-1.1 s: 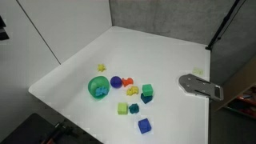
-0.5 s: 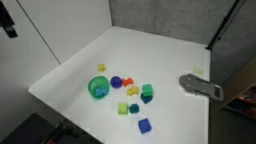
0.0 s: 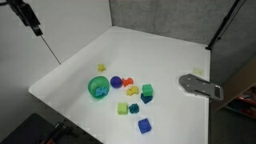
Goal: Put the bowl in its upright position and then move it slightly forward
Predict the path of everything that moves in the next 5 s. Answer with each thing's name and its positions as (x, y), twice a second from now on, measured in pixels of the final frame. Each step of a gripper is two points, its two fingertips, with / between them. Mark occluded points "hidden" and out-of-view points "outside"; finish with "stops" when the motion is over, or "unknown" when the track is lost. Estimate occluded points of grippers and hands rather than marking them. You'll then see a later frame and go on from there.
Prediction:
gripper: (40, 35)/(30, 27) (67, 45)/(57, 39) (85, 55)/(74, 49) (91, 64)/(81, 57) (91, 66)/(81, 59) (96, 77)/(86, 70) (99, 82)/(89, 74) (97, 83)/(88, 75) (94, 82)/(89, 78) (92, 80)/(92, 79) (91, 82)/(91, 81)

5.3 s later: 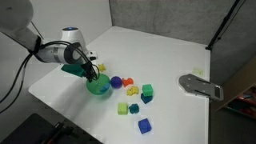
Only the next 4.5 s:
green translucent bowl: (98, 84) (99, 81) (100, 78) (101, 76) stops
light blue toy animal: (105, 88) (106, 85) (106, 81) (105, 79) (103, 79) stops
gripper: (91, 82)/(91, 82) (93, 80)/(92, 80) (94, 75)/(93, 75) (95, 73)/(95, 73) (98, 72)/(93, 71) (98, 69)/(90, 66) (100, 66)/(92, 61) (104, 64)/(96, 58) (103, 65)/(93, 59) (99, 57)/(88, 50)

